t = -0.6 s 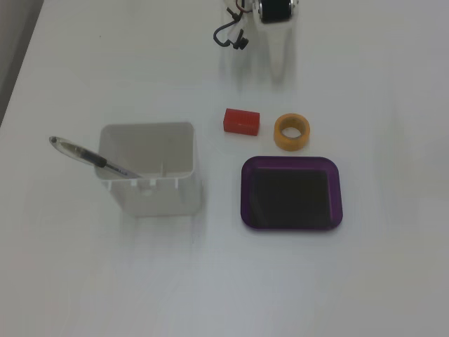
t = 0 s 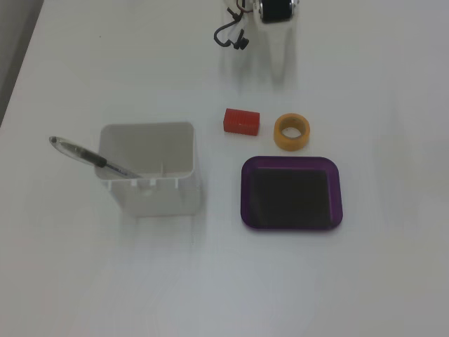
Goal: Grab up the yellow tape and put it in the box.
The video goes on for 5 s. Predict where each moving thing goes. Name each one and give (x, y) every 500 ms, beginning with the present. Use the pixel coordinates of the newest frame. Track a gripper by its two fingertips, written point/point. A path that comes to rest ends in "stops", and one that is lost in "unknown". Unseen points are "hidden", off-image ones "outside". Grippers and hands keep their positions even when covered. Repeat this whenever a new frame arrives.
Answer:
yellow tape roll: (292, 132) (292, 132) (292, 132) (292, 132) (292, 132) (292, 131) (293, 130) (293, 130) (291, 129) (291, 124) (297, 116)
gripper: (276, 68)/(276, 69) (281, 58)/(281, 59) (280, 60)/(283, 62) (285, 96)/(290, 106) (305, 110)/(312, 120) (304, 113)/(311, 122) (307, 105)/(314, 114) (284, 104)/(289, 113) (282, 104)/(287, 114) (285, 105)/(290, 115) (293, 106)/(293, 106)

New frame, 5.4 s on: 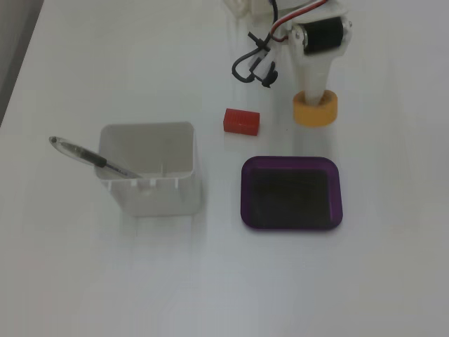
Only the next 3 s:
yellow tape roll: (315, 108) (323, 169) (315, 189) stops
gripper: (310, 106)/(310, 106) (317, 158)/(318, 158) (312, 175)/(312, 175) (314, 162)/(319, 171) (324, 60)/(331, 64) (287, 33)/(291, 38) (279, 51)/(282, 53)

